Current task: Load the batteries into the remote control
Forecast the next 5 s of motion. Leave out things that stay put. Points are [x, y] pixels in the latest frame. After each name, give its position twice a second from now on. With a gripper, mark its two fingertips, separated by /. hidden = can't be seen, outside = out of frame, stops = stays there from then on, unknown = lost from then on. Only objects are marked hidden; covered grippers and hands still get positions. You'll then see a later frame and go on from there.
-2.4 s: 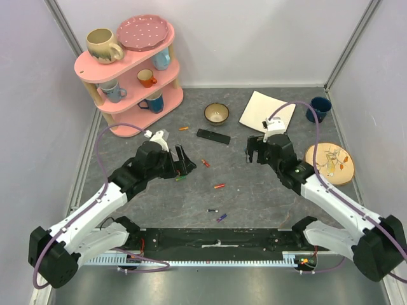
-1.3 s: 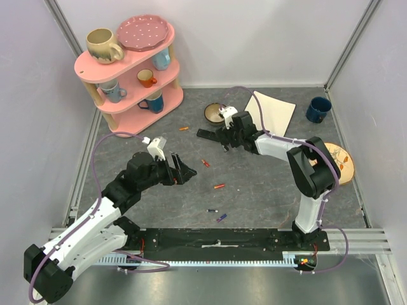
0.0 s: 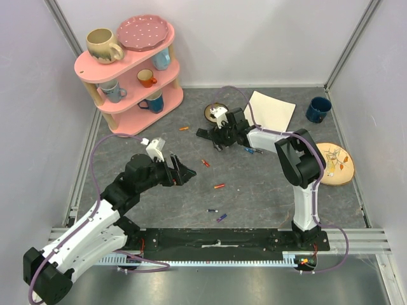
black remote control: [212, 137] [211, 139] [211, 140] [215, 143] [225, 150] [234, 160] [238, 175] [237, 183] stops
robot's left gripper: [180, 173]/[195, 172] [179, 173]/[194, 173] [179, 175]/[193, 174] [179, 175]/[193, 174] [178, 174]/[192, 173] [179, 174]/[193, 172] [175, 172]/[188, 168] [174, 173]/[187, 169] [177, 175]/[195, 171] [200, 170]/[217, 168] [229, 172]/[248, 173]
robot's right gripper: [215, 146]/[227, 136] [211, 153]/[222, 145] [212, 154]/[224, 148] [212, 149]/[220, 145] [220, 154]/[226, 151] [238, 176]/[245, 176] [236, 185]/[243, 187] [233, 192]/[242, 194] [228, 175]/[248, 177] [253, 164]/[275, 166] [254, 162]/[276, 162]

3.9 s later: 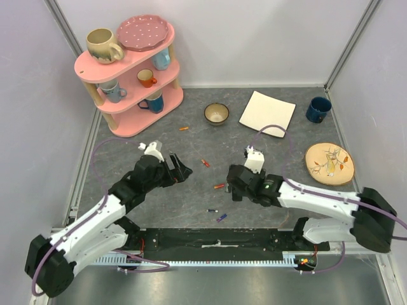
black remote control: [237, 184] [237, 184] [237, 184] [237, 184] [237, 184] [237, 184] [237, 184] [228, 172] [218, 160] [205, 157] [195, 165]
red-orange battery: [219, 186] [219, 186] [219, 186] [219, 186] [219, 186] [219, 186] [219, 186] [216, 185] [212, 183] [209, 180] [208, 178]
robot's left gripper: [174, 176]/[191, 171] [195, 168]/[215, 166] [230, 171]/[249, 172] [224, 177]/[242, 178] [228, 176]/[244, 177] [228, 175]/[241, 176] [228, 175]/[241, 176] [229, 175]/[238, 176] [212, 165]/[220, 163] [202, 148]/[206, 149] [189, 151]/[190, 153]
robot's right gripper: [228, 184]/[247, 186] [248, 163]/[270, 165] [256, 162]/[278, 162] [252, 164]/[273, 164] [250, 167]/[271, 167] [251, 167]/[272, 167] [254, 167]/[274, 167] [255, 167]/[275, 167] [266, 145]/[290, 146] [239, 151]/[262, 148] [211, 171]/[225, 161]

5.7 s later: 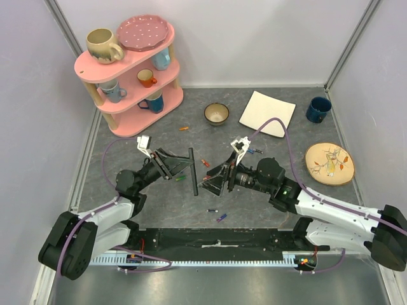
black remote control: [193, 172] [193, 172] [193, 171] [196, 173] [208, 168] [216, 164] [216, 165] [216, 165] [216, 165] [214, 164] [205, 160]
robot's left gripper: [193, 159]/[193, 160] [193, 158]/[193, 160] [193, 158]/[192, 159] [192, 156]/[190, 160] [187, 146]/[192, 147] [198, 157]/[209, 156] [211, 160]/[223, 159] [217, 160]/[223, 159] [218, 161]/[223, 160] [219, 161]/[221, 161] [206, 153]/[208, 153]
robot's right gripper: [198, 184]/[206, 173] [191, 185]/[197, 177] [189, 187]/[191, 181] [193, 189]/[195, 184] [207, 175]/[213, 169] [218, 177]/[225, 171] [216, 179]/[223, 173] [216, 179]/[223, 173] [216, 179]/[223, 173] [212, 182]/[226, 170] [215, 173]/[233, 161]

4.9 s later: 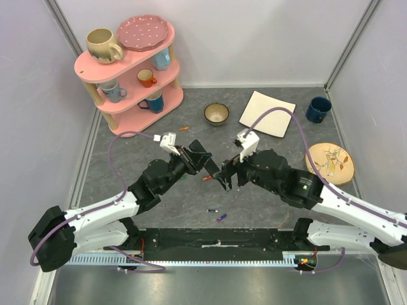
black remote control: [206, 159] [195, 162] stops
black battery cover: [214, 171] [206, 171] [203, 171] stops
robot's left gripper: [208, 153]/[210, 153] [198, 155]/[199, 155] stops
robot's right gripper: [215, 174]/[232, 161] [212, 171]/[226, 168] [203, 175]/[212, 171] [201, 173]/[209, 170] stops

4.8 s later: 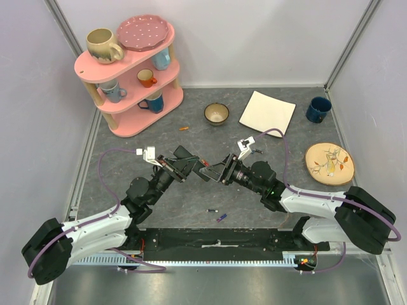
black remote control: [193, 163] [193, 163] [196, 165] [203, 167] [207, 168] [207, 168] [207, 168] [207, 168] [207, 168] [206, 168] [204, 168]
black battery cover: [203, 173] [203, 173] [205, 175] [211, 178] [214, 180] [215, 180] [215, 180] [215, 180] [215, 180] [216, 180] [222, 181]
robot's left gripper: [196, 156]/[198, 156] [197, 156]/[198, 156] [198, 159]/[199, 159] [205, 161]/[206, 160] [211, 163]/[212, 162] [211, 162]/[212, 161] stops
robot's right gripper: [200, 170]/[205, 171] [200, 171]/[208, 172] [204, 168]/[217, 162] [222, 173]/[240, 162] [215, 175]/[233, 162] [209, 183]/[224, 171] [210, 185]/[223, 174] [211, 184]/[221, 176] [213, 183]/[220, 177] stops

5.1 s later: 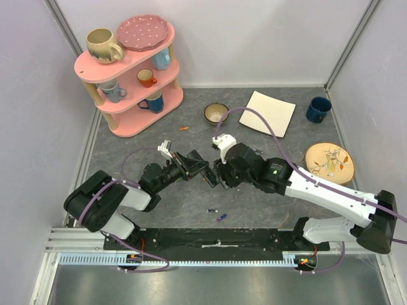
black remote control: [203, 168] [194, 168] [190, 174] [191, 176] [192, 176] [192, 176] [189, 176] [178, 170] [176, 171] stops
black battery cover: [225, 182] [253, 170] [259, 173] [259, 173] [259, 173] [259, 173] hidden [259, 173] stops
robot's left gripper: [208, 163]/[208, 162] [198, 162]/[198, 162] [195, 168]/[196, 168] [196, 170]/[196, 170] [197, 170]/[197, 170] [198, 170]/[198, 170] [194, 170]/[195, 170] [180, 163]/[181, 163] [181, 165]/[181, 165] stops
robot's right gripper: [219, 178]/[227, 172] [250, 172]/[259, 169] [255, 175]/[264, 174] [251, 176]/[265, 174] [249, 163]/[269, 160] [256, 160]/[278, 157] [231, 185]/[246, 177] [217, 195]/[230, 186] [205, 166]/[214, 161] [202, 166]/[210, 162] [204, 164]/[210, 161]

